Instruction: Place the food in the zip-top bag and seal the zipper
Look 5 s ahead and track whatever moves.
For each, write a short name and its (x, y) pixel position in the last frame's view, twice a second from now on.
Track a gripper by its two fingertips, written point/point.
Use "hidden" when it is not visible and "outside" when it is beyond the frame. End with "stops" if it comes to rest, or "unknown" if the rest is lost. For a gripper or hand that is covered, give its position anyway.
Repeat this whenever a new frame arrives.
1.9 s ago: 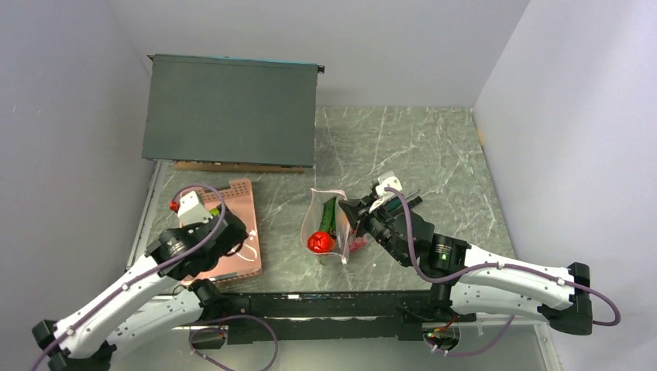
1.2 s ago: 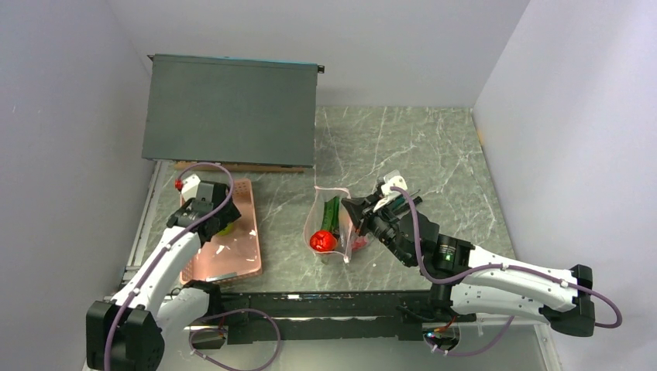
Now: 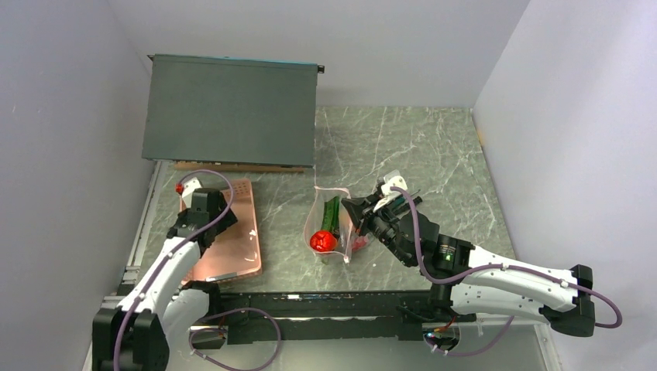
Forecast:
green apple: hidden (261, 212) (293, 232) (317, 221) (322, 214) (327, 225) (329, 232) (326, 230) (329, 213) (318, 213) (312, 211)
clear zip-top bag: (331, 225) (330, 227) (331, 229) (331, 229) (332, 227) (331, 227) (331, 229) (328, 225) (323, 213) (322, 219) (318, 218)
red pepper: (321, 242) (321, 243) (319, 245) (319, 244) (320, 240) (318, 240) (316, 242) (318, 242) (318, 231) (330, 232) (324, 227)
green cucumber: (330, 217) (329, 218) (327, 219) (327, 219) (329, 217) (329, 217) (328, 218) (324, 216) (308, 208) (314, 238) (313, 241)
robot's left gripper: (207, 229)/(228, 217) (240, 217)/(258, 211) (290, 232)/(300, 243) (307, 224)/(325, 233) (310, 220)/(330, 226) (308, 217)/(331, 221) (287, 225)/(304, 226) (304, 234)/(306, 234) (303, 221)/(303, 221) (309, 218)/(309, 218) (303, 215)/(303, 215)
robot's right gripper: (343, 198)/(343, 198) (341, 200)/(341, 200) (338, 202)/(338, 201) (338, 201)/(338, 201) (340, 200)/(340, 200) (340, 201)/(340, 200) (339, 202)/(339, 201) (334, 204)/(334, 203) (334, 181)/(335, 181) (327, 189)/(327, 189) (317, 221)/(337, 202)

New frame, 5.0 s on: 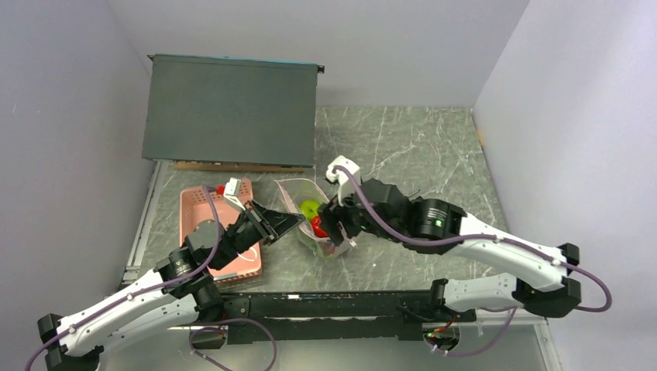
green apple: (311, 211) (307, 209) (304, 208) (302, 209) (302, 210) hidden hidden hidden hidden (294, 235) (294, 235)
clear zip-top bag: (317, 218) (314, 218) (308, 215) (305, 214) (307, 215) (311, 216) (312, 220) (310, 225) (308, 228) stops
robot's left gripper: (303, 215)/(303, 215) (302, 212)/(302, 212) (294, 209)/(294, 209) (258, 196)/(273, 211) (321, 200)/(323, 242) (338, 202)/(332, 242) (337, 209)/(334, 231) (331, 225)/(331, 225) (316, 223)/(316, 223) (310, 220)/(310, 220) (311, 218)/(311, 218)
robot's right gripper: (320, 224)/(339, 204) (337, 252)/(352, 221) (336, 228)/(338, 224) (333, 226)/(334, 223) (333, 227)/(334, 225) (335, 228)/(336, 225) (334, 231)/(335, 228) (335, 233)/(339, 225) (334, 248)/(347, 222) (324, 231)/(336, 204) (320, 235)/(330, 207)

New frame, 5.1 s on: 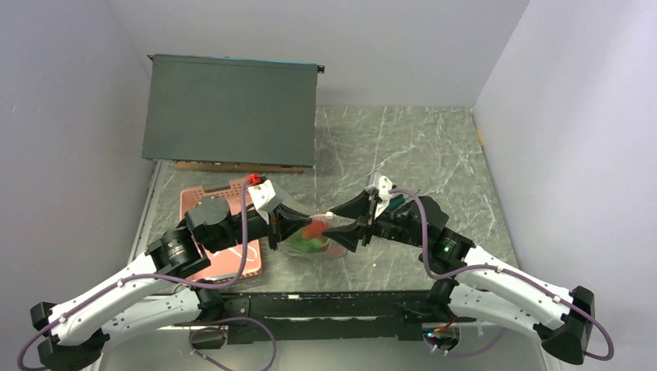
robot's left gripper: (311, 219)/(311, 219) (308, 220)/(308, 220) (307, 221)/(307, 221) (324, 197)/(331, 226) (326, 214)/(328, 240) (327, 214)/(329, 229) (329, 215)/(331, 230) (330, 218)/(331, 224) (330, 216)/(331, 225) (331, 221)/(331, 221) (330, 219)/(330, 219)
robot's right gripper: (322, 230)/(329, 211) (319, 230)/(323, 216) (318, 225)/(318, 224) stops

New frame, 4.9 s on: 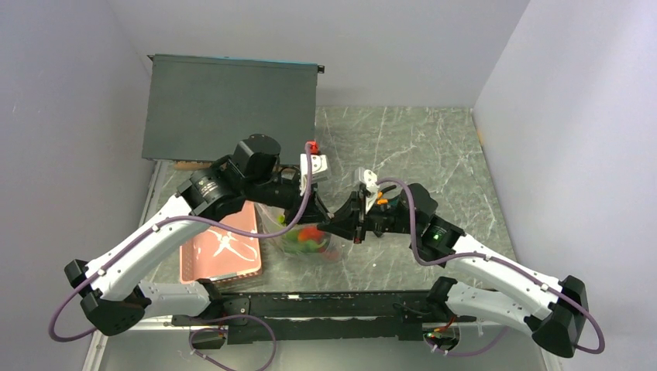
green apple: (291, 225) (296, 234) (293, 234) (291, 235) (291, 235) (292, 234) (295, 235) (298, 237) (298, 237) (299, 235) (306, 246)
clear zip-top bag: (302, 231) (308, 236) (306, 236) (304, 236) (304, 237) (305, 236) (308, 236) (312, 238) (312, 238) (311, 238) (321, 242)
red pepper: (311, 235) (320, 242) (315, 242) (313, 242) (312, 242) (314, 240) (318, 238) (321, 238) (319, 239) (320, 237) (331, 243)
green cucumber: (302, 245) (308, 252) (304, 252) (301, 253) (301, 254) (302, 251) (305, 249) (307, 250) (307, 250) (309, 249) (322, 259)
robot's left gripper: (330, 220)/(330, 220) (323, 221)/(323, 221) (320, 226)/(320, 226) (321, 232)/(321, 232) (322, 232)/(322, 232) (321, 231)/(321, 231) (322, 227)/(322, 227) (309, 223)/(309, 223) stops
robot's right gripper: (317, 226)/(317, 226) (328, 224)/(328, 223) (319, 232)/(320, 226) (319, 237)/(319, 236) (319, 241)/(319, 237) (316, 236)/(316, 236) (329, 223)/(329, 223) (326, 221)/(327, 218) (314, 229)/(315, 215) (321, 218)/(321, 218) (350, 213)/(351, 212)

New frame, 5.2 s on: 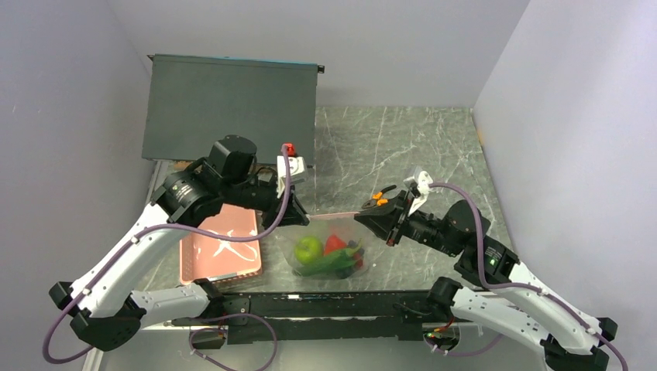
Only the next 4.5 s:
green apple: (309, 250) (315, 249) (318, 249) (311, 251) (303, 250) (310, 230) (315, 219) (301, 223) stops
clear zip-top bag: (325, 244) (330, 245) (330, 245) (321, 256) (316, 258) (330, 224) (334, 210) (320, 217) stops
red pepper: (336, 246) (342, 245) (344, 245) (336, 250) (329, 251) (337, 239) (345, 236) (338, 236) (343, 232) (343, 231)
green cucumber: (327, 263) (335, 261) (336, 262) (331, 269) (326, 271) (326, 246) (324, 229) (313, 230) (320, 221) (320, 220)
robot's left gripper: (307, 220)/(307, 220) (288, 224)/(288, 224) (273, 216)/(280, 234) (242, 209)/(258, 235) (233, 211)/(250, 235) (230, 204)/(252, 225) (237, 204)/(259, 219) (241, 209)/(261, 219) (240, 201)/(260, 207) (205, 176)/(224, 185)
robot's right gripper: (357, 213)/(357, 213) (371, 211)/(371, 211) (370, 210)/(370, 210) (351, 259)/(351, 259) (342, 237)/(342, 237) (368, 197)/(369, 197) (381, 196)/(381, 196) (359, 189)/(360, 189) (351, 183)/(379, 183) (412, 168)/(445, 166)

